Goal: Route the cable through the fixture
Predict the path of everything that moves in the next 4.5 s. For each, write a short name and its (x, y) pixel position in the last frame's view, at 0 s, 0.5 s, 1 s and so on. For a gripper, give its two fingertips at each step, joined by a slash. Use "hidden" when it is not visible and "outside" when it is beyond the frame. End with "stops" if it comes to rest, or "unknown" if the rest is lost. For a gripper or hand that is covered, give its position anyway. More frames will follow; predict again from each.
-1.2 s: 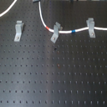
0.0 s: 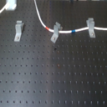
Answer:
white cable with colored bands: (45, 27) (48, 29) (50, 30) (51, 31) (50, 31) (50, 31) (50, 30) (52, 31) (52, 31) (52, 30)
robot gripper: outside (21, 17)/(22, 16) (15, 19)/(16, 17) (9, 21)/(11, 19) (11, 24)/(12, 22) (12, 27)/(13, 25) (14, 30)/(15, 28) (9, 28)/(10, 26) (8, 27)/(9, 25) (7, 26)/(8, 24)

